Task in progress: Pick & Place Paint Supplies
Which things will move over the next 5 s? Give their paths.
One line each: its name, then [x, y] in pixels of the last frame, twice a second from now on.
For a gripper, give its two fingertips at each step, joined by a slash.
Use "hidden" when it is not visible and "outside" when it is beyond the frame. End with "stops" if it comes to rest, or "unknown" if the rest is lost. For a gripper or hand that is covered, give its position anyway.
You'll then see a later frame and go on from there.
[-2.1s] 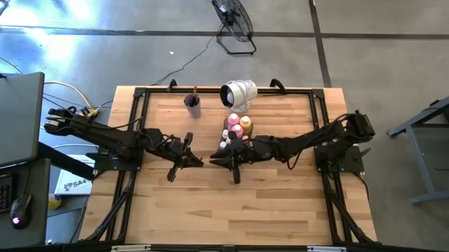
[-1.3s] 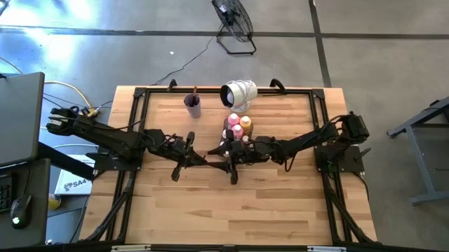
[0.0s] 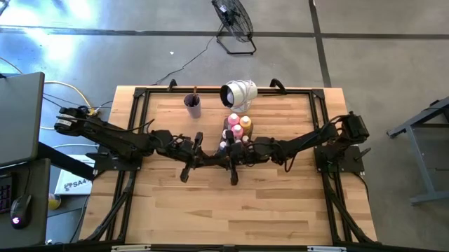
red-tipped paintbrush: [215, 157] [214, 157] [211, 156] [211, 156] [211, 156] [212, 156] [210, 150] [205, 135] [199, 114] [193, 96] [193, 92]
robot's left gripper: [216, 164]/[216, 165] [216, 160]/[215, 166] [208, 153]/[205, 162] [214, 150]/[213, 159] [222, 151]/[221, 158] [222, 154]/[222, 155] [222, 154]/[222, 154] [216, 144]/[216, 145] [197, 105]/[198, 105] [194, 89]/[194, 89] [192, 89]/[192, 89]
robot's right gripper: [207, 159]/[207, 158] [207, 158]/[207, 158] [208, 159]/[208, 159] [208, 159]/[208, 159] [208, 159]/[208, 159] [208, 159]/[208, 159] [208, 160]/[208, 158] [208, 162]/[208, 153] [212, 168]/[212, 159] stops

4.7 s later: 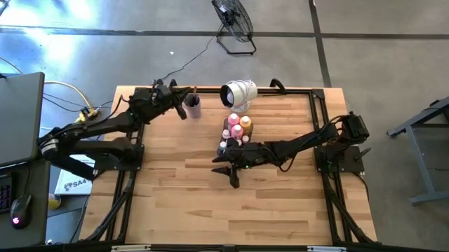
robot's left gripper: [191, 88]/[191, 88] [195, 88]/[195, 88] [195, 87]/[195, 88] [191, 84]/[197, 90] [190, 86]/[194, 92] [186, 103]/[186, 105] [190, 124]/[190, 124] [192, 133]/[192, 133] [192, 142]/[192, 142] [194, 139]/[194, 139] [193, 133]/[193, 133]
robot's right gripper: [212, 169]/[212, 162] [211, 166]/[212, 159] [211, 166]/[212, 159] [214, 170]/[214, 162] [240, 162]/[241, 157] [263, 145]/[264, 144] [273, 122]/[273, 122] [273, 103]/[273, 103] [274, 96]/[274, 96] [269, 88]/[269, 88] [276, 94]/[276, 94]

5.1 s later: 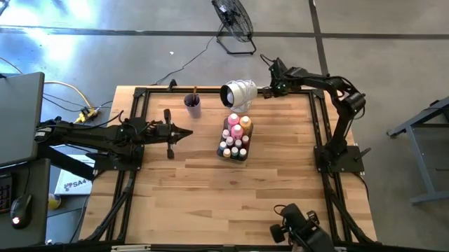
thin dark paintbrush: [276, 95] [276, 95] [277, 96] [278, 99] [279, 102] stops
robot's right gripper: [276, 94]/[276, 94] [275, 94]/[275, 94] [275, 94]/[276, 94] [273, 108]/[273, 108] [290, 99]/[290, 99] [294, 102]/[296, 100] [297, 110]/[299, 105] [294, 112]/[295, 110] [301, 110]/[302, 108] [299, 108]/[301, 102] [294, 108]/[296, 103]

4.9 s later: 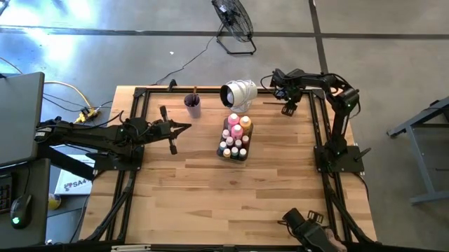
thin dark paintbrush: [278, 104] [278, 105] [277, 105] [277, 104] [278, 113] [273, 117] [267, 120] [262, 122] stops
robot's right gripper: [294, 108]/[297, 103] [287, 110]/[289, 107] [289, 112]/[289, 112] [286, 100]/[286, 100] [288, 117]/[288, 117] [283, 126]/[283, 126] [284, 121]/[284, 121] [284, 125]/[284, 125] [275, 128]/[275, 128] [270, 134]/[270, 134] [268, 134]/[273, 131]

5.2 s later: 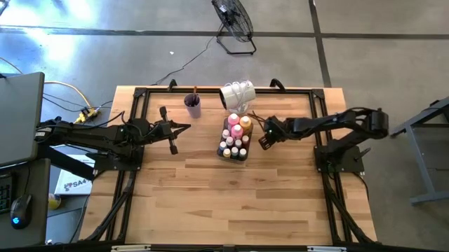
thin dark paintbrush: [260, 124] [261, 124] [266, 123] [271, 119] [263, 113] [237, 122] [224, 127] [222, 127] [222, 127] [224, 131] [226, 134]
robot's left gripper: [191, 125]/[191, 125] [191, 125]/[191, 125] [191, 125]/[191, 125] [191, 125]/[191, 125] [191, 124]/[191, 124] [195, 120]/[196, 126] [210, 135]/[210, 143] [227, 134]/[225, 141] [232, 137]/[230, 143] [232, 131]/[231, 136] [232, 133]/[232, 136]
robot's right gripper: [267, 137]/[271, 134] [268, 137]/[270, 136] [271, 138]/[271, 138] [274, 135]/[274, 135] [269, 127]/[270, 127] [248, 139]/[248, 139] [236, 145]/[236, 145] stops

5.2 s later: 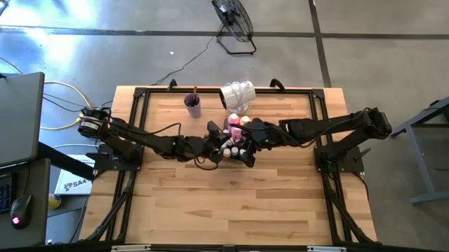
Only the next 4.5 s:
thin dark paintbrush: [227, 135] [227, 136] [216, 118] [201, 97] [200, 91] [200, 93] [196, 96] [195, 97] stops
robot's left gripper: [232, 134]/[232, 135] [231, 134]/[231, 135] [226, 121]/[226, 122] [203, 92]/[204, 93] [203, 89]/[203, 90] [205, 91]/[205, 91] [204, 89]/[204, 91] [201, 84]/[204, 92] [200, 88]/[202, 96] [185, 103]/[187, 113]
robot's right gripper: [235, 145]/[235, 145] [234, 146]/[235, 145] [237, 154]/[238, 147] [246, 158]/[247, 153] [248, 162]/[248, 160] [244, 162]/[245, 160] [244, 159]/[244, 157] [244, 159]/[244, 157] [246, 156]/[246, 154] [259, 142]/[259, 142]

